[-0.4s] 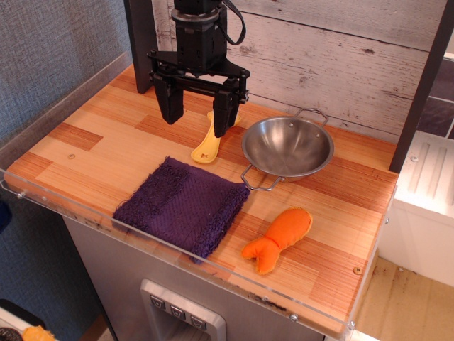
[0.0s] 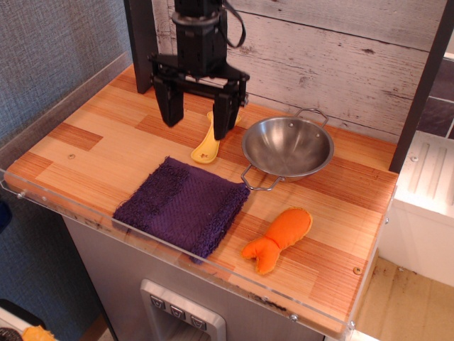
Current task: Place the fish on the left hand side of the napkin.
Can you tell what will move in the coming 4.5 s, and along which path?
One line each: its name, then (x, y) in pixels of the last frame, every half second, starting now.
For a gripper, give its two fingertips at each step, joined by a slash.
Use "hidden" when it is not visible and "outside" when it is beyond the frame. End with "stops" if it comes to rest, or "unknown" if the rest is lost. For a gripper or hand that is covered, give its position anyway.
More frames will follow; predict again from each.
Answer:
orange plush fish: (279, 239) (279, 239) (279, 239) (277, 237) (262, 213) (193, 166) (164, 172) (159, 185) stops
black robot gripper: (172, 124)/(221, 137) (203, 167)/(249, 191) (233, 211)/(277, 244) (249, 232)/(284, 263) (244, 216)/(270, 237) (179, 175)/(202, 187) (149, 183)/(170, 194) (140, 195)/(167, 209) (128, 167)/(164, 180) (114, 129)/(159, 142)

